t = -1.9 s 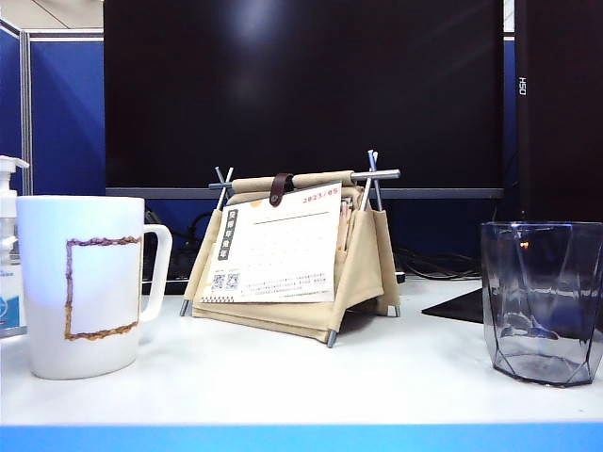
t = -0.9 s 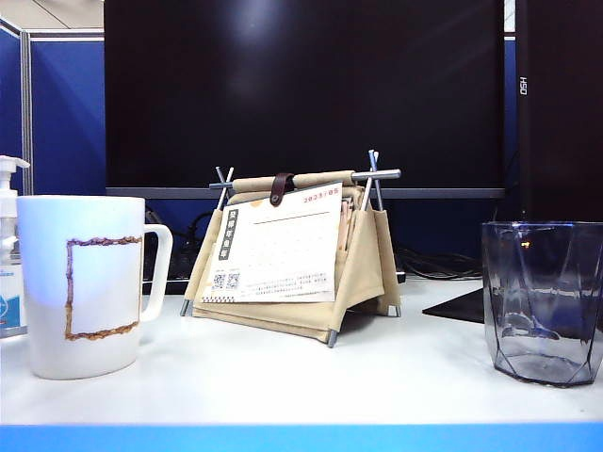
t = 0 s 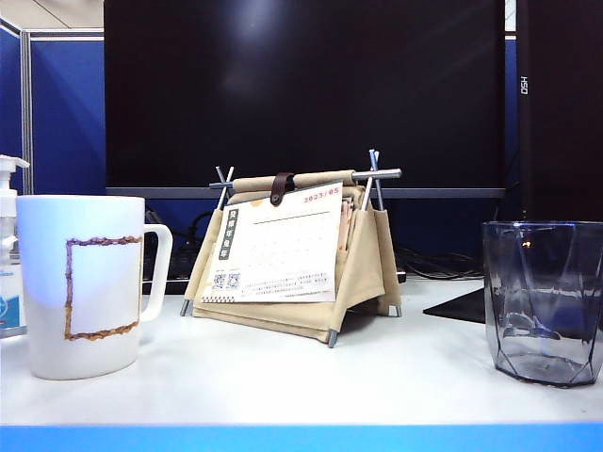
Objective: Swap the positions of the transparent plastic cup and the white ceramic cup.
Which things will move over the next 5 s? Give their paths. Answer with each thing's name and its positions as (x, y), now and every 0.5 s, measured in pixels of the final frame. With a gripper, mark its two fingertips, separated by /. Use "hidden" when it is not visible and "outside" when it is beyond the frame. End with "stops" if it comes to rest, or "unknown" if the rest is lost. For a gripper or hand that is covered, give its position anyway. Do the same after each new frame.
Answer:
white ceramic cup: (87, 284) (87, 284) (87, 284) (87, 284) (87, 284) (87, 284) (87, 284) (87, 284) (87, 284) (82, 284) (69, 277)
transparent plastic cup: (545, 301) (545, 301) (545, 301) (545, 301) (537, 301) (534, 300) (542, 297) (552, 300) (537, 275) (527, 261) (525, 259)
robot's left gripper: outside outside outside (19, 188)/(54, 174) (16, 194)/(53, 185) (16, 208)/(52, 201) (18, 200)/(53, 195) (24, 208)/(59, 205) (36, 215)/(70, 213) (37, 221)/(71, 220) (35, 264)/(68, 266)
robot's right gripper: outside outside (601, 28)/outside (599, 76)/outside (574, 158)/outside (565, 212)/outside (556, 259)/outside (573, 287)/(595, 297) (582, 288)/(585, 289) (578, 284)/(581, 285) (575, 283)/(577, 284)

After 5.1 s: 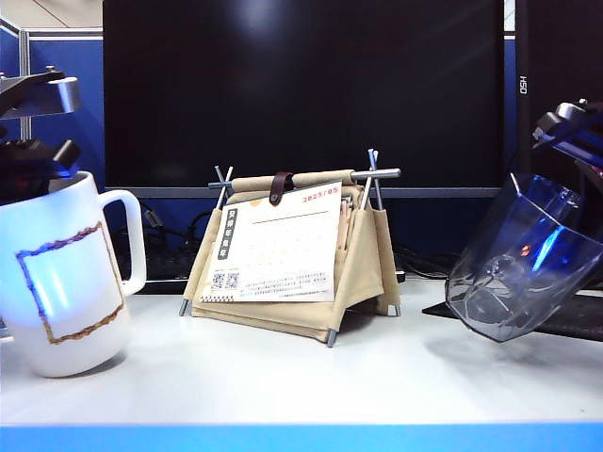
white ceramic cup: (66, 276) (92, 226) (118, 168) (138, 139) (200, 101) (288, 138) (370, 178) (449, 221) (495, 221) (521, 254) (528, 276)
transparent plastic cup: (524, 258) (516, 246) (503, 221) (503, 133) (522, 35) hidden hidden hidden (578, 3) stops
robot's left gripper: (38, 264)/(67, 265) (69, 246)/(72, 246) (101, 191)/(104, 190) (117, 171)/(120, 170) (181, 148)/(183, 146) (265, 177)/(267, 176) (380, 211)/(383, 210) (431, 229)/(433, 229) (475, 234)/(478, 233) (512, 271)/(515, 271) (500, 284)/(504, 284)
robot's right gripper: (574, 283)/(577, 284) (564, 275)/(567, 276) (549, 258)/(552, 259) (533, 155)/(535, 156) (579, 41)/(581, 43) outside outside outside outside outside outside

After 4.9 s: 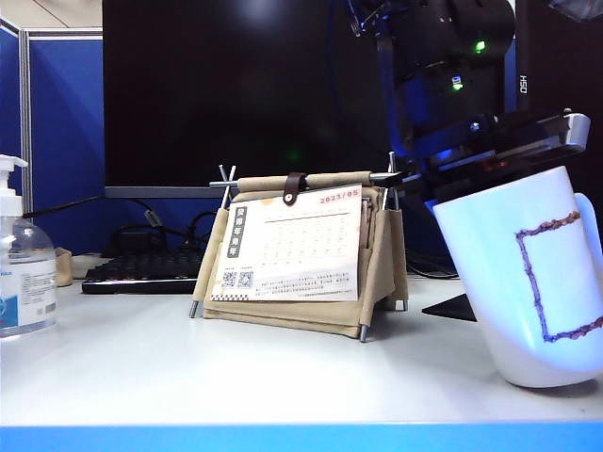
white ceramic cup: (529, 276) (524, 273) (520, 277) (516, 284) stops
robot's left gripper: (501, 284)/(505, 284) (498, 281)/(505, 282) (487, 261)/(509, 263) (488, 240)/(513, 242) (494, 227)/(522, 226) (487, 147)/(518, 144) (348, 91)/(370, 91) outside outside outside outside

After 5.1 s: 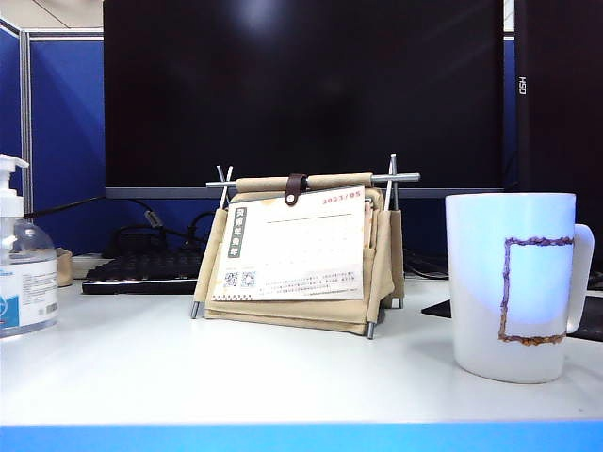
transparent plastic cup: hidden hidden hidden hidden (125, 181) (151, 210) (163, 265) (169, 284) (174, 291) (182, 303) (177, 297)
robot's right gripper: outside outside outside (162, 11)/(164, 13) (153, 161)/(156, 162) (186, 186)/(188, 187) (179, 249)/(181, 249) (212, 281)/(214, 281) (198, 278)/(207, 278) (184, 272)/(205, 273) (158, 208)/(184, 212)

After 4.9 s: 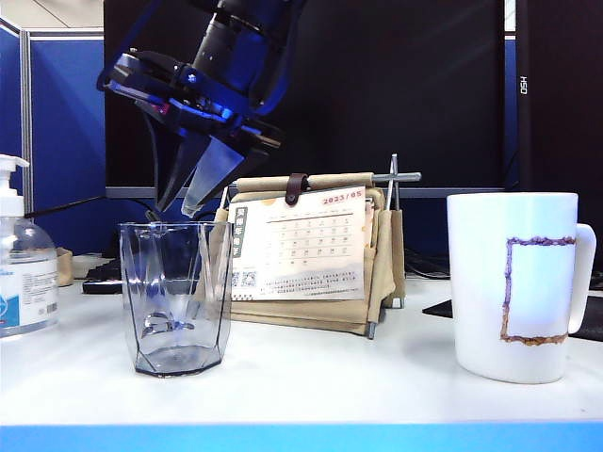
robot's right gripper: (158, 209)/(184, 213) (156, 90)/(181, 100) outside outside outside (582, 97)/outside (584, 188)/outside outside outside outside outside

